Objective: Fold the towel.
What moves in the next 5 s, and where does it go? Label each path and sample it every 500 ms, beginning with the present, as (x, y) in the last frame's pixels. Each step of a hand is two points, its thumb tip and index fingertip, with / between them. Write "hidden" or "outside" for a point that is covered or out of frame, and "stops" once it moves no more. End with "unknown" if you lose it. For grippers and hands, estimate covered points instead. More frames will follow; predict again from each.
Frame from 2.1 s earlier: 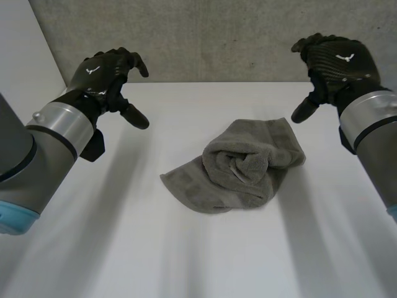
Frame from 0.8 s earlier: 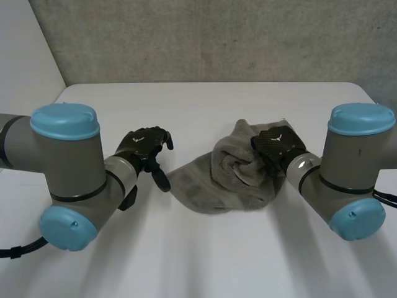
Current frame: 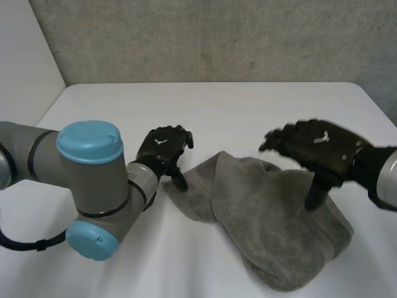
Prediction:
grey towel: (264, 214) (264, 214) (277, 199) (269, 215) (269, 215) (269, 215) (268, 215) (268, 215) (268, 215) (266, 198) (256, 87)
left hand: (184, 189)/(191, 147) (207, 215)/(223, 175) (220, 192)/(236, 156) (184, 201)/(193, 168) (180, 201)/(188, 170) (183, 197)/(189, 176) (184, 187)/(187, 174) (185, 183)/(188, 173) (186, 186)/(189, 175) (183, 165)/(187, 154) outside
right hand: (310, 207)/(261, 149) (291, 202)/(269, 173) (290, 154)/(269, 133) (291, 179)/(268, 161) (290, 183)/(267, 165) (290, 183)/(267, 165) (291, 180)/(268, 162) (291, 179)/(269, 160) (291, 180)/(268, 161) (291, 160)/(269, 141) outside

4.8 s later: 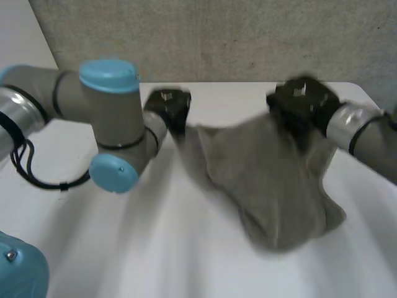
grey towel: (264, 173) (244, 34) (223, 135) (214, 156) (208, 155) (198, 123) (193, 103) (198, 98) (234, 132) (246, 118) (234, 145)
left hand: (179, 133)/(184, 122) outside (128, 176)/(136, 165) (114, 169)/(121, 158) (100, 155)/(106, 143) (79, 102)/(86, 90) outside outside (101, 131)/(100, 116) (181, 171)/(178, 133) (151, 155)/(152, 140)
right hand: (291, 129)/(272, 109) outside (289, 189)/(257, 151) (285, 191)/(263, 161) (272, 189)/(262, 170) (287, 110)/(278, 95) outside outside (256, 125)/(241, 114) (274, 64)/(256, 48) (279, 70)/(259, 52)

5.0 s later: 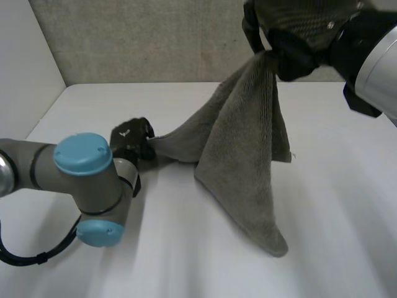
grey towel: (234, 145) (184, 171) (164, 178) (163, 173) (159, 148) (134, 98) (164, 138) (171, 150) (169, 149) (182, 137) (209, 129)
left hand: (151, 155)/(152, 140) (95, 125)/(98, 113) (73, 112)/(80, 100) (76, 108)/(85, 95) (66, 74)/(76, 60) (60, 49)/(68, 32) (84, 144)/(91, 131) (77, 155)/(83, 143) (72, 154)/(78, 142) (77, 159)/(83, 146) (68, 117)/(75, 104)
right hand: (279, 70)/(259, 52) (258, 145)/(236, 109) (243, 172)/(225, 132) (231, 166)/(223, 132) (223, 117)/(216, 93) (225, 92)/(214, 76) (239, 162)/(222, 146) (253, 176)/(236, 154) (257, 164)/(243, 143) (303, 143)/(289, 125) (366, 102)/(349, 82)

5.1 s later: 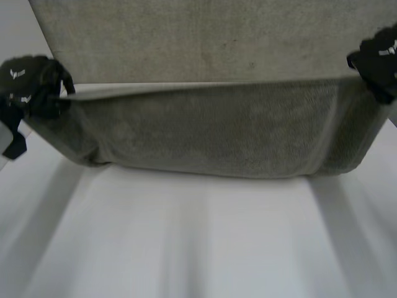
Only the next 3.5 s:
grey towel: (214, 128) (194, 50) (202, 100) (210, 151) (211, 159) (210, 156) (209, 153) (198, 155)
left hand: (66, 106)/(72, 93) outside outside (97, 133)/(103, 122) (101, 135)/(108, 118) (107, 138)/(115, 112) (113, 140)/(122, 107) (89, 136)/(100, 100)
right hand: (375, 93)/(358, 72) outside outside (350, 140)/(335, 124) (338, 137)/(323, 117) (323, 134)/(308, 108) (308, 130)/(293, 100) (310, 133)/(289, 91)

